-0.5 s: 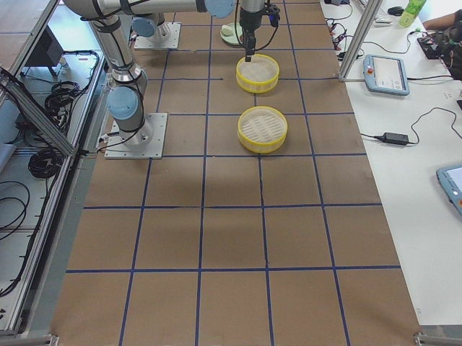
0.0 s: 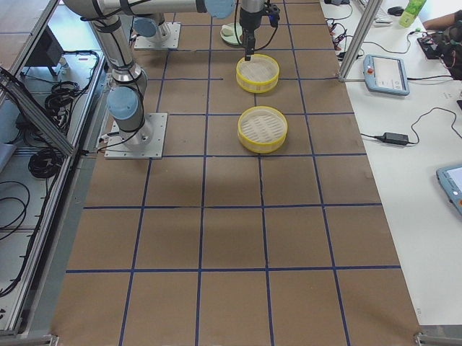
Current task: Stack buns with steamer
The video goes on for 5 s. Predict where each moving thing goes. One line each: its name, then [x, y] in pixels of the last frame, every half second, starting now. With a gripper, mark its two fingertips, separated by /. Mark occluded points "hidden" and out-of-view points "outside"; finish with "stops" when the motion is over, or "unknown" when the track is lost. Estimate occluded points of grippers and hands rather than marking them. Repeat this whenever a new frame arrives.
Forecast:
yellow steamer basket: [262, 130] [262, 130] [262, 130] [262, 130] [262, 130] [262, 130] [263, 129] [266, 117] [272, 89] [268, 71] [263, 67]
white bun: [228, 31] [228, 31] [228, 31] [229, 30] [232, 27] [238, 31] [248, 45] [253, 53] hidden hidden hidden
left gripper: outside outside outside [229, 30]/[231, 27] [233, 27]/[235, 24] [239, 30]/[241, 28] [248, 45]/[250, 42] [253, 53]/[256, 50] outside outside outside
right gripper: [247, 61]/[248, 56] [253, 82]/[255, 77] [260, 103]/[262, 98] [265, 123]/[266, 118] [263, 142]/[265, 136] [263, 152]/[264, 147] [264, 149]/[265, 145] [267, 134]/[267, 131] [271, 105]/[271, 103] [264, 86]/[265, 83] [257, 80]/[258, 78]

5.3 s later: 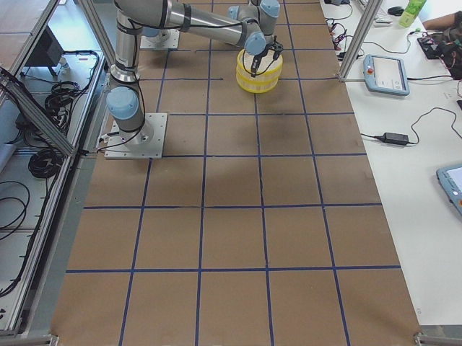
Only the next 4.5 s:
right gripper: [253, 77]/[253, 74] [252, 77]/[253, 74] [251, 76]/[252, 73] [253, 77]/[254, 73] [258, 79]/[259, 73] [256, 70]/[258, 65] [252, 56]/[254, 51] [249, 55]/[251, 50] stops

